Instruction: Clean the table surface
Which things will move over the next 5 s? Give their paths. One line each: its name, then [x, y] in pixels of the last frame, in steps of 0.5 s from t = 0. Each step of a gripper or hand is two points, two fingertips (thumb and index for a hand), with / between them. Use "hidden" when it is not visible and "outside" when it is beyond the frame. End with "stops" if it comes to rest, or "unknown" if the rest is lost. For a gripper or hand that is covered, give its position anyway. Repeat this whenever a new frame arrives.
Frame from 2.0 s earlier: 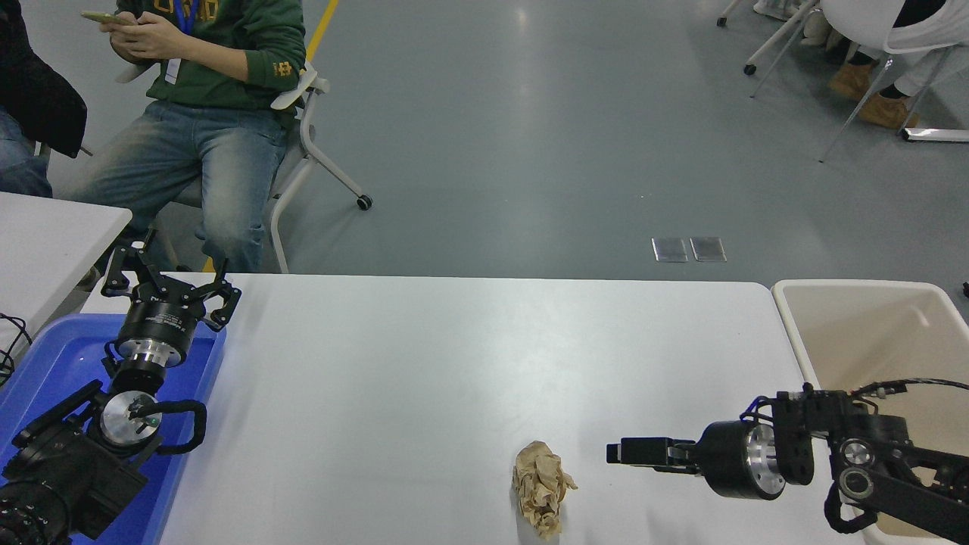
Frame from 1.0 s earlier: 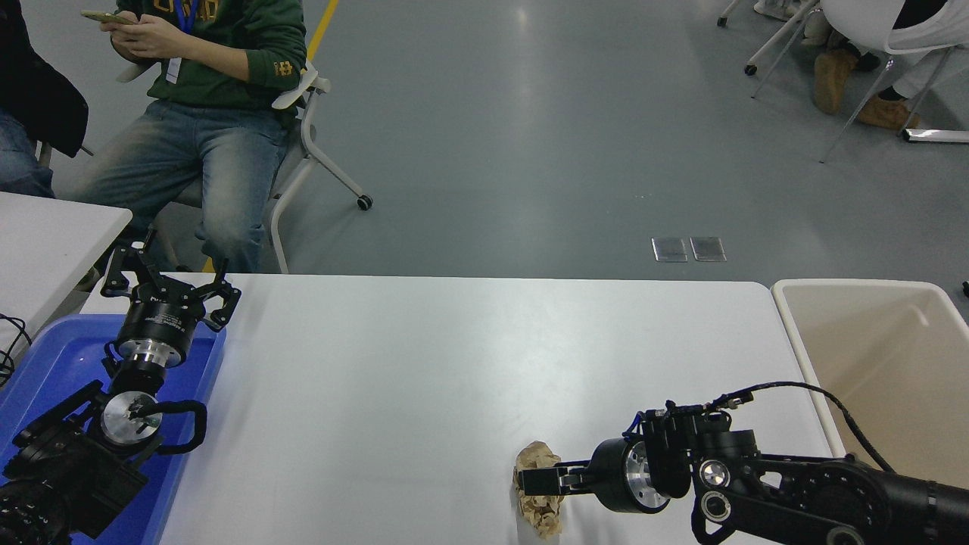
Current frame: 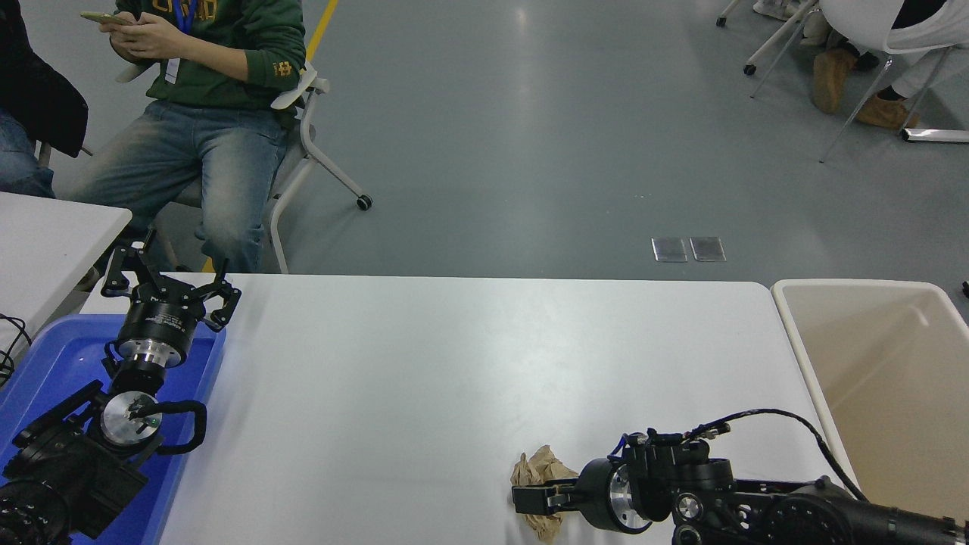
crumpled brown paper: [544, 490] [531, 479] [522, 468] [524, 445] [541, 413] [562, 357] [614, 287] [700, 231] [799, 221] [904, 255] [953, 327]
left hand: [126, 15]/[104, 27] [126, 15]/[104, 27] [126, 15]/[104, 27] [125, 15]/[104, 27] [125, 16]/[104, 27] [125, 16]/[105, 27] [124, 14]/[105, 26] [125, 14]/[107, 26] [127, 19]/[111, 32] [150, 46]/[142, 61] [221, 97]/[213, 112]
right hand: [141, 17]/[115, 29] [140, 17]/[115, 29] [139, 18]/[115, 29] [139, 18]/[115, 29] [138, 19]/[114, 29] [139, 19]/[115, 29] [137, 19]/[115, 29] [139, 18]/[116, 29] [134, 19]/[117, 35] [167, 47]/[146, 68] [226, 94]/[224, 126]
robot's right gripper: [506, 495]/[559, 486] [503, 496]/[532, 489] [512, 488]/[512, 488] [513, 461]/[513, 461] [530, 430]/[530, 430] [550, 360]/[550, 360] [596, 292]/[596, 292] [682, 234]/[682, 234] [791, 217]/[791, 217] [903, 250]/[903, 250] [953, 328]/[953, 328]

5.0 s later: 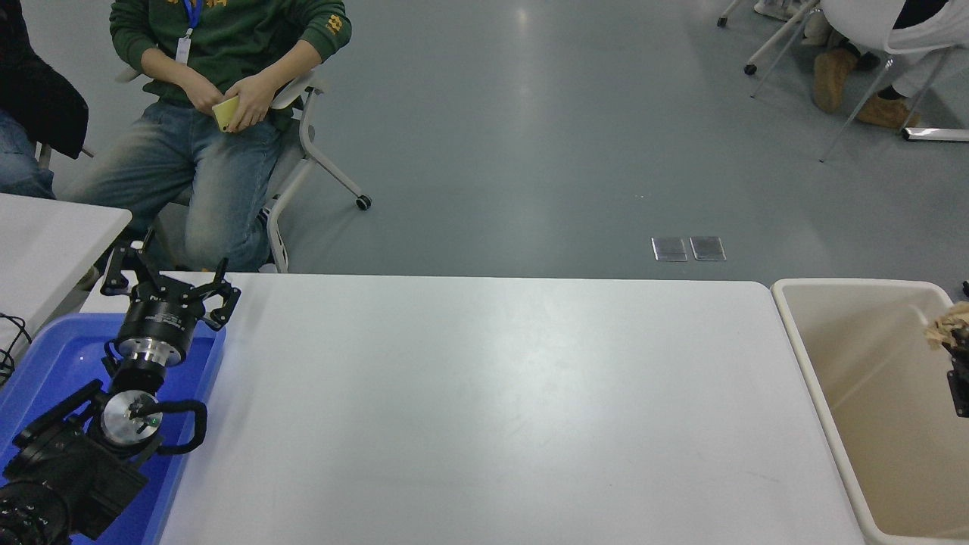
crumpled brown paper: [954, 329] [942, 385] [931, 393] [927, 388] hidden hidden hidden hidden hidden hidden hidden
left hand: [223, 98]/[215, 114] [242, 100]/[233, 115] [239, 92]/[230, 103] [236, 98]/[228, 110] [235, 94]/[229, 105] [243, 84]/[236, 93] [240, 82]/[233, 92] [238, 85]/[231, 95] [242, 85]/[233, 94] [245, 92]/[238, 104] [250, 97]/[244, 112]
right hand: [227, 95]/[226, 127] [241, 74]/[248, 99] [244, 68]/[247, 92] [240, 67]/[244, 93] [239, 70]/[243, 95] [249, 76]/[261, 94] [247, 66]/[248, 90] [253, 83]/[254, 105] [248, 89]/[250, 111] [238, 64]/[247, 82] [247, 84]/[248, 108]
robot's right gripper: [953, 329]/[953, 329] [941, 381]/[941, 381] [942, 373]/[939, 395] [933, 349]/[926, 406] [934, 348]/[924, 403] [935, 336]/[922, 391] [936, 282]/[916, 336] [854, 231]/[818, 281] [779, 201]/[725, 242] [738, 228]/[687, 266] [738, 232]/[688, 270]

